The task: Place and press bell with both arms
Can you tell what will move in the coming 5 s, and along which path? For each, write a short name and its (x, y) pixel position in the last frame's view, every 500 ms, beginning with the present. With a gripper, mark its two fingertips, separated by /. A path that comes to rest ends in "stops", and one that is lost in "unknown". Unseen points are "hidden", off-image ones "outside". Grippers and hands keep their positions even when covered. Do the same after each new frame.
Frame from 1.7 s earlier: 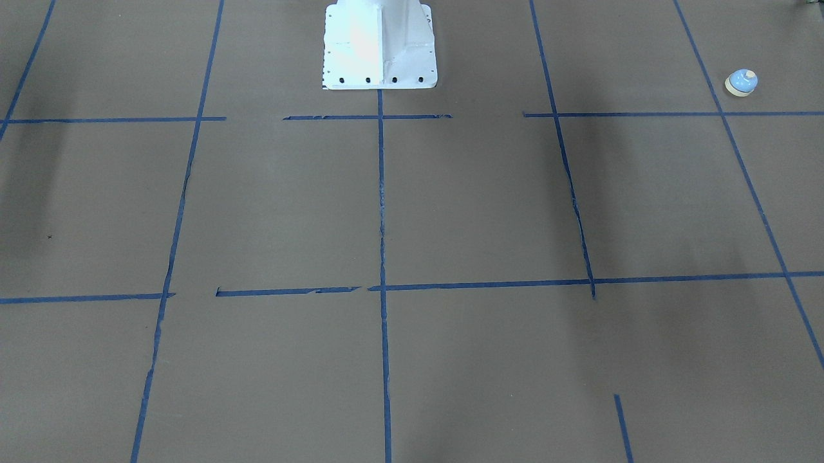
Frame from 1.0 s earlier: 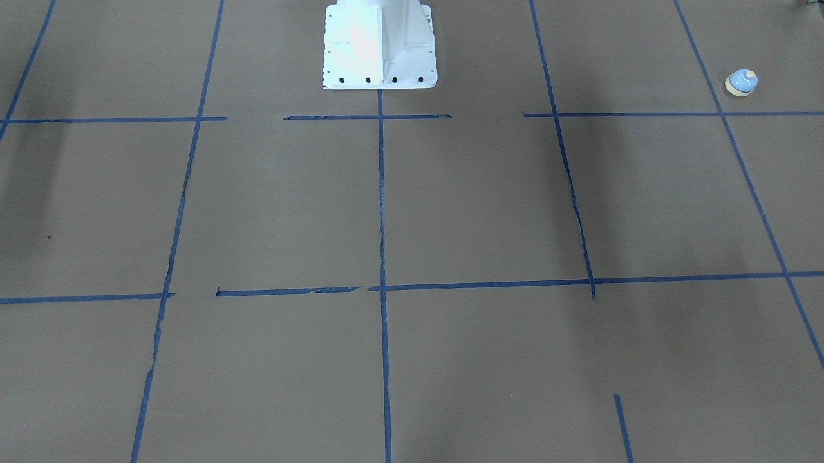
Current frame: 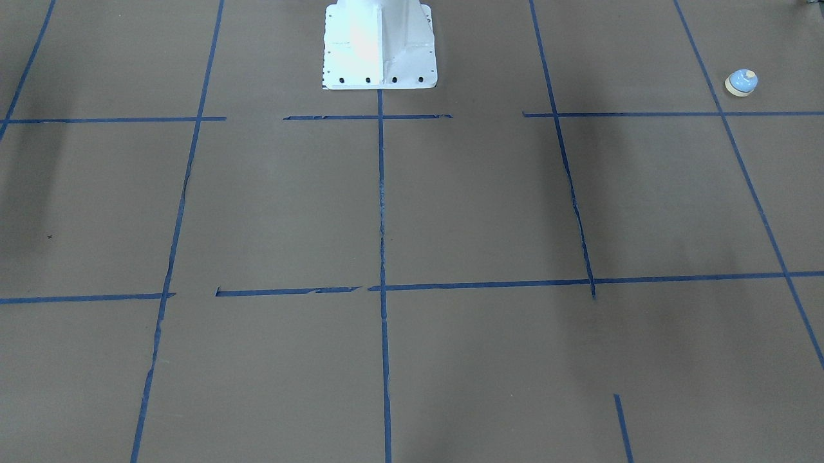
robot's left gripper: outside outside/(814, 140) (814, 158)/(771, 154) (801, 121)/(762, 118) (785, 89)/(749, 84) (767, 83)/(732, 78) (764, 83)/(729, 78) (761, 85)/(726, 80) (761, 85)/(726, 80) (759, 88)/(726, 82) (749, 91)/(725, 87)

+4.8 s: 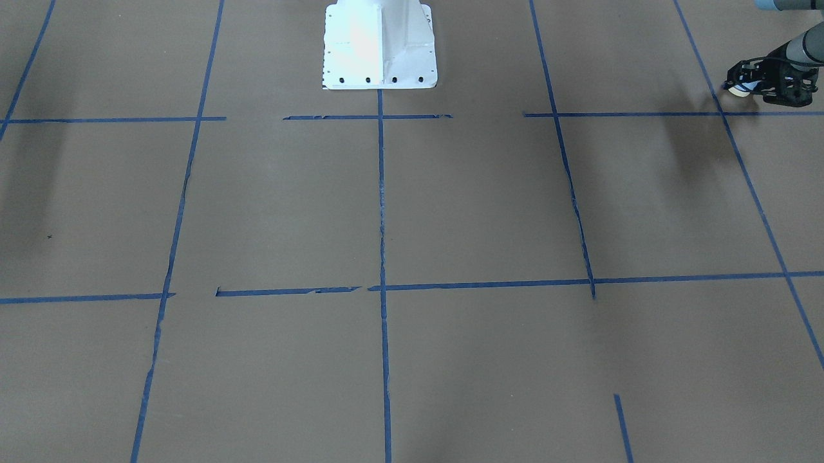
small blue bell: (742, 84) (704, 101) (666, 118) (590, 153) (506, 191) (446, 214) (386, 237) stops
robot's left gripper: (756, 89)/(725, 84) (733, 98)/(710, 92) (675, 121)/(653, 114) (601, 168)/(577, 162) (514, 196)/(483, 195) (435, 238)/(402, 239) (396, 241)/(364, 241) (394, 241)/(362, 242) (395, 240)/(364, 242) (398, 240)/(365, 242) (404, 241)/(359, 244)

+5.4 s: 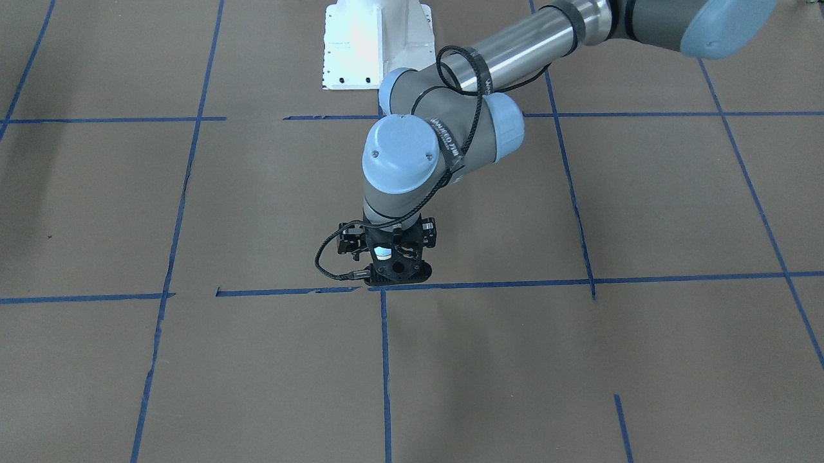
robot's left gripper: (410, 251)/(360, 254) (492, 248)/(440, 249) (633, 238)/(580, 230) (816, 206)/(759, 193) outside outside stops
robot's right gripper: outside outside outside outside outside (56, 168)/(2, 173) (251, 193)/(216, 193) (343, 223)/(342, 223) (384, 238)/(384, 238) stops

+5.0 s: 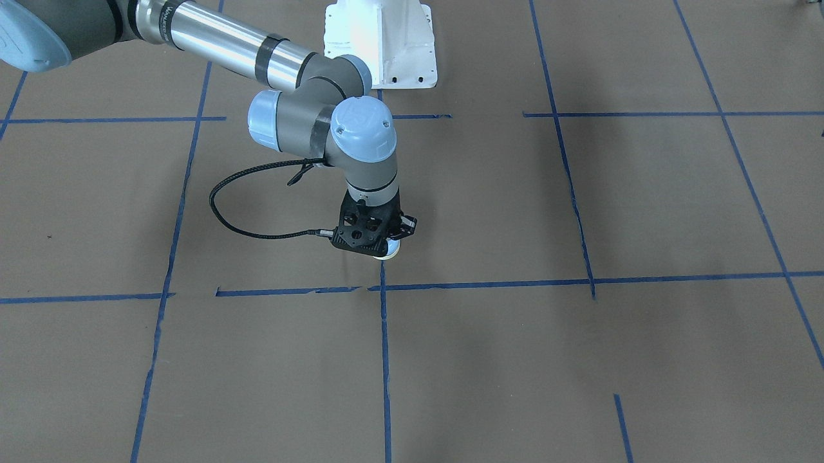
robot's left gripper: outside outside outside outside outside outside outside outside/(823, 131) outside/(820, 123) stops
robot's right gripper: (383, 241)/(383, 241) (383, 240)/(383, 240) (370, 234)/(370, 234) (264, 217)/(264, 217) (80, 207)/(55, 208) outside outside outside outside outside outside

